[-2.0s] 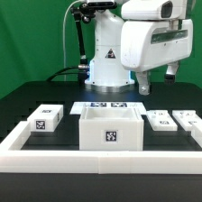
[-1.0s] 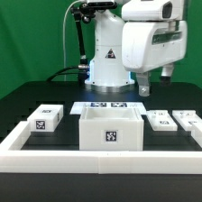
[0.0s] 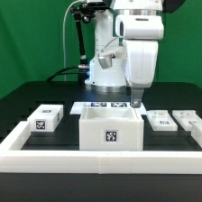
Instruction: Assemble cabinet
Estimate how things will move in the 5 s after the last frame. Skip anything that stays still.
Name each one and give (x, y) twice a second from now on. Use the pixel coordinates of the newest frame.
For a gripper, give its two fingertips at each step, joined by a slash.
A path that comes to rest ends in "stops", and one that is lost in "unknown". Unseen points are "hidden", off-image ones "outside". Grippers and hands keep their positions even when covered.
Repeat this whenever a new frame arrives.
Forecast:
white open cabinet body: (111, 128) (111, 128) (111, 128) (111, 128) (111, 128) (111, 128) (112, 126) (112, 128) (121, 132) (140, 135) (157, 137)
gripper: (134, 105)/(129, 95) (132, 108)/(127, 97) (127, 107)/(123, 96) (121, 114)/(118, 102) (121, 122)/(118, 109) (121, 122)/(119, 110) (120, 117)/(120, 116) (120, 116)/(120, 116) (126, 121)/(126, 121) (152, 125)/(152, 124) (159, 125)/(158, 125)

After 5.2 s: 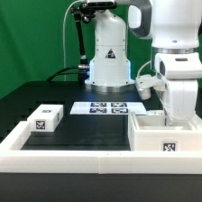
white open cabinet body: (163, 137) (173, 139) stops
gripper: (169, 126)/(169, 125) (178, 129)/(176, 126) (181, 135)/(172, 121) (181, 135)/(172, 120) (185, 111)/(175, 100) (183, 104)/(174, 94) (188, 106)/(180, 96) (194, 114)/(187, 104) (193, 121)/(185, 109) (189, 118)/(187, 114) (188, 117)/(188, 116)

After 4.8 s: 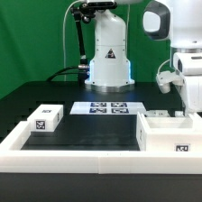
white cabinet door panel: (191, 121) (192, 119) (185, 104) (174, 104) (175, 106) (176, 109) (179, 113) (182, 117) (185, 122) (186, 124) (186, 124)
gripper: (188, 117)/(188, 116) (189, 114)/(188, 113) (183, 98)/(182, 98) (172, 98)/(171, 97) (172, 99)/(172, 98) (172, 101)/(172, 100) (176, 108)/(175, 107) (176, 108)/(175, 107) (180, 116)/(179, 115) (182, 119)/(181, 118) (184, 125)/(178, 113)

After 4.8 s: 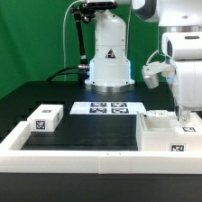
white cabinet door panel: (162, 121) (162, 121) (162, 121) (162, 121) (162, 121) (162, 121) (162, 121) (162, 121) (162, 121) (161, 117) (161, 113)
gripper: (183, 121)/(180, 116) (185, 126)/(177, 112) (183, 116)/(175, 103) (171, 103)/(166, 93) (170, 104)/(165, 94) (165, 104)/(162, 94) (165, 111)/(162, 101) (165, 115)/(161, 104) (163, 118)/(160, 107) (161, 115)/(160, 113) (161, 114)/(160, 113)

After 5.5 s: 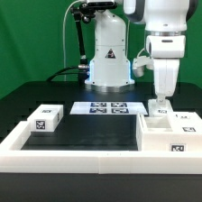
white cabinet door panel: (161, 110) (157, 107) (152, 104) (153, 104) (154, 105) (154, 106) (155, 106) (155, 106) (154, 107) stops
gripper: (161, 103)/(161, 102) (155, 92)/(155, 91) (152, 95)/(152, 94) (153, 97)/(153, 96) (154, 98)/(154, 97) (155, 98)/(155, 97) (156, 98)/(156, 97) (156, 98)/(156, 97) (155, 98)/(155, 97) (155, 98)/(155, 97) (154, 99)/(154, 98)

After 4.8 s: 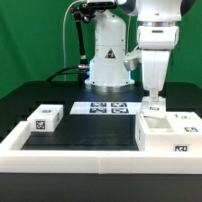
white cabinet door panel: (153, 107) (154, 108) (154, 109) (154, 110) (154, 113) (156, 116) (159, 122) (160, 123) stops
gripper: (154, 99)/(154, 98) (155, 100)/(155, 99) (153, 101)/(153, 100) (153, 102)/(153, 100) (152, 104)/(152, 103) (154, 108)/(154, 107) (158, 115)/(157, 114) (159, 117)/(158, 114) (162, 124)/(155, 109) (161, 112)/(156, 99) (156, 100)/(158, 90)

